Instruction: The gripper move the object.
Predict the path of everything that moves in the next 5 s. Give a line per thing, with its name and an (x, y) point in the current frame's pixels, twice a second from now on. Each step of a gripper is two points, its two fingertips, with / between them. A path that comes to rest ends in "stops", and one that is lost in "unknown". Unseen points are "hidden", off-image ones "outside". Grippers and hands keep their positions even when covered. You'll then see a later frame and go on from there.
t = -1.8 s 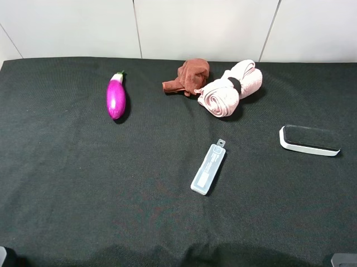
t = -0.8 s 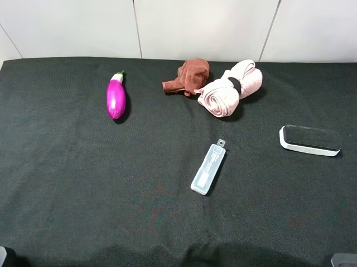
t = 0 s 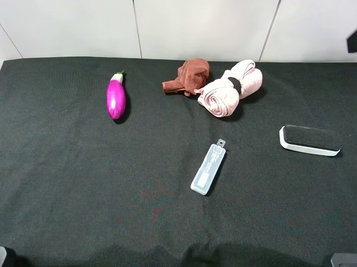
black robot gripper: (349, 52)/(356, 45) (302, 29)/(338, 18) (255, 18)/(303, 5) (221, 20)/(264, 8) (197, 35)/(234, 26) (184, 52)/(219, 45) (180, 62)/(212, 57) (178, 72)/(208, 67) (177, 79)/(208, 75) (180, 80)/(206, 76) (185, 76)/(203, 73)

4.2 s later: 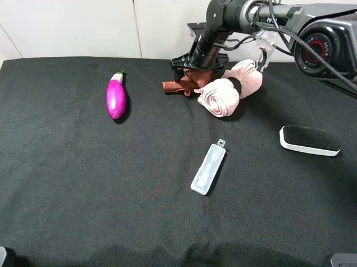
brown cloth: (188, 80) (189, 78) (190, 76) (191, 74) (197, 62) (203, 51) (219, 34) (244, 26) (280, 39) (305, 56) (316, 73)
black robot gripper: (177, 82)/(208, 77) (182, 78)/(205, 75) (187, 75)/(202, 72) (192, 72)/(199, 70) (199, 61)/(206, 58) (205, 49)/(213, 46) (221, 33)/(229, 30) (245, 25)/(253, 21) (280, 38)/(288, 35) (304, 55)/(313, 53) (316, 73)/(324, 70)

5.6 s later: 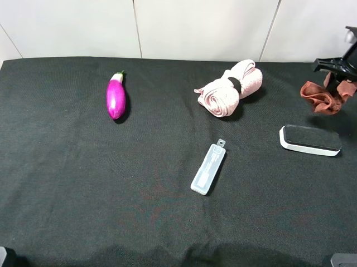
brown cloth: (329, 95) (331, 99) (328, 101) (320, 107) (316, 110) stops
black robot gripper: (330, 94)/(337, 91) (332, 99)/(340, 97) (329, 101)/(336, 98) (315, 103)/(344, 107) (307, 104)/(349, 111) (310, 101)/(350, 109) (326, 86)/(356, 94) (340, 78)/(356, 87) outside outside outside

